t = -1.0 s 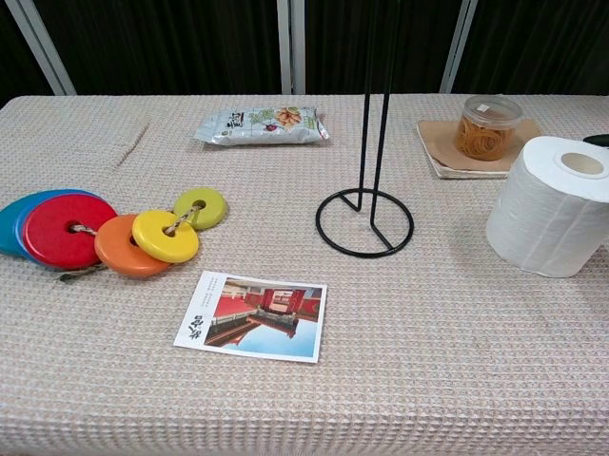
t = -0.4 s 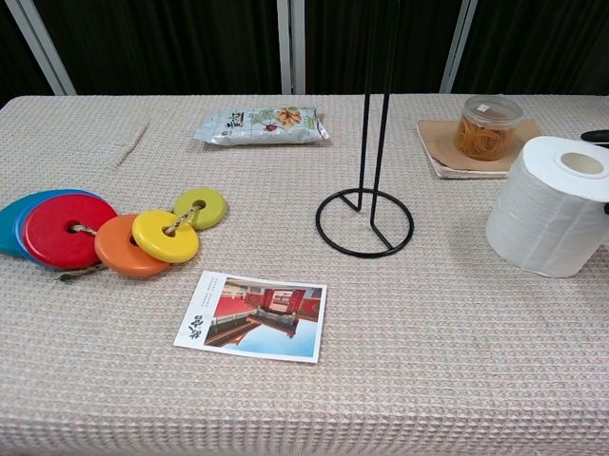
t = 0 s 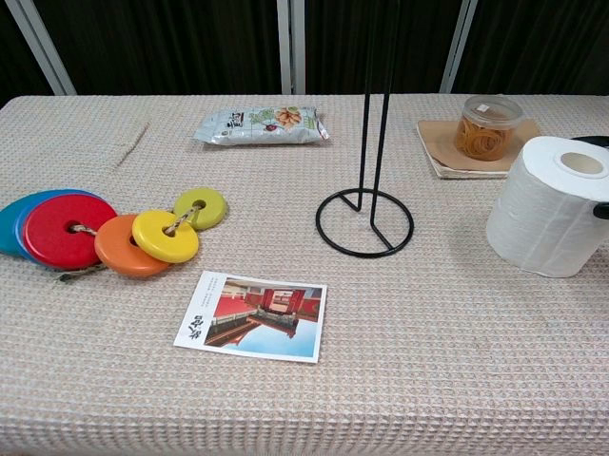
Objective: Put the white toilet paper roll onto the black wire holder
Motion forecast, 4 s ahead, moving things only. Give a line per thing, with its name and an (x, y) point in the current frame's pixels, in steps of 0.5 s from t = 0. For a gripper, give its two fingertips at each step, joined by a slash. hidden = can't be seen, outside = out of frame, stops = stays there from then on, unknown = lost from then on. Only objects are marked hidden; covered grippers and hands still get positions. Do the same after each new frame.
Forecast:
white toilet paper roll: (554, 206) (554, 204) (561, 71) hidden hidden (386, 6) (389, 65) (370, 180) (368, 186)
gripper: (569, 142)/(594, 211) (571, 142)/(589, 199) (585, 0)/(607, 24) outside outside outside outside (487, 61)/(492, 92) (589, 135)/(607, 195)

